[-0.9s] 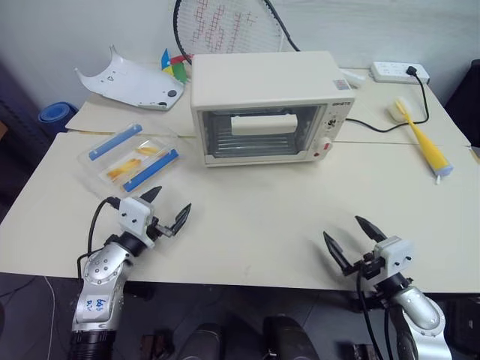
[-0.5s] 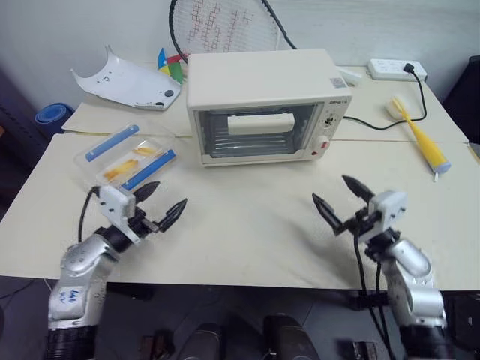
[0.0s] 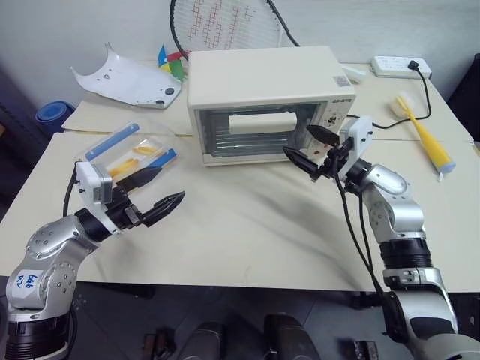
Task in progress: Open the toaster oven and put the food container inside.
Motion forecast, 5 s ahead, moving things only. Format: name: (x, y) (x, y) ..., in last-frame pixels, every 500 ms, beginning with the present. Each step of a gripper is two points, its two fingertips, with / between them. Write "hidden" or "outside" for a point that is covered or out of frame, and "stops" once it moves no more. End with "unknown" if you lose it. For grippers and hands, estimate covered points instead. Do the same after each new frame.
glass toaster oven door with white handle: (258, 134) (261, 147) (262, 161) (261, 185) (261, 190) stops
clear food container with blue clips: (125, 158) (125, 158) (125, 158) (125, 158) (125, 158) (125, 158) (125, 158) (122, 159) (157, 165) (202, 171) (247, 174)
left gripper: (162, 167)/(185, 192) (159, 167)/(183, 188) (189, 146)/(195, 152) (214, 176)/(217, 179) (158, 192)/(173, 198) (101, 188)/(112, 195) (79, 171)/(82, 177) (101, 172)/(103, 177) (133, 171)/(135, 176) (167, 169)/(169, 174) (203, 165)/(204, 170)
right gripper: (283, 147)/(307, 126) (271, 175)/(290, 147) (269, 199)/(285, 166) (297, 234)/(315, 204) (306, 217)/(329, 186) (300, 210)/(322, 175) (293, 216)/(312, 179) (288, 218)/(307, 180) (292, 223)/(312, 186) (298, 229)/(320, 193) (306, 233)/(329, 200)

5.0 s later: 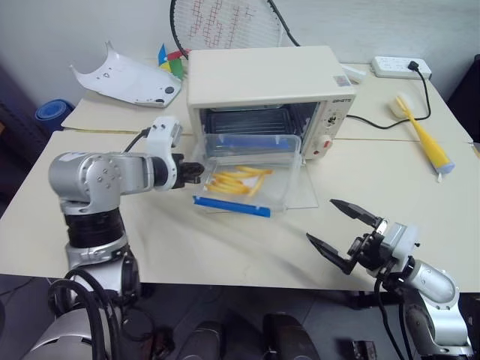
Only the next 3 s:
clear food container with blue clips: (247, 174) (253, 171) (251, 163) (250, 150) (250, 137) (246, 129) (243, 127)
left gripper: (203, 165)/(204, 170) (214, 146)/(216, 151) (210, 146)/(211, 150) (222, 146)/(224, 150) (234, 147)/(236, 149) (204, 156)/(210, 170) (171, 182)/(182, 211)
right gripper: (306, 233)/(329, 200) (306, 231)/(332, 198) (296, 214)/(316, 189) (280, 185)/(291, 171) (265, 156)/(266, 153) (279, 167)/(281, 164) (295, 192)/(297, 189)

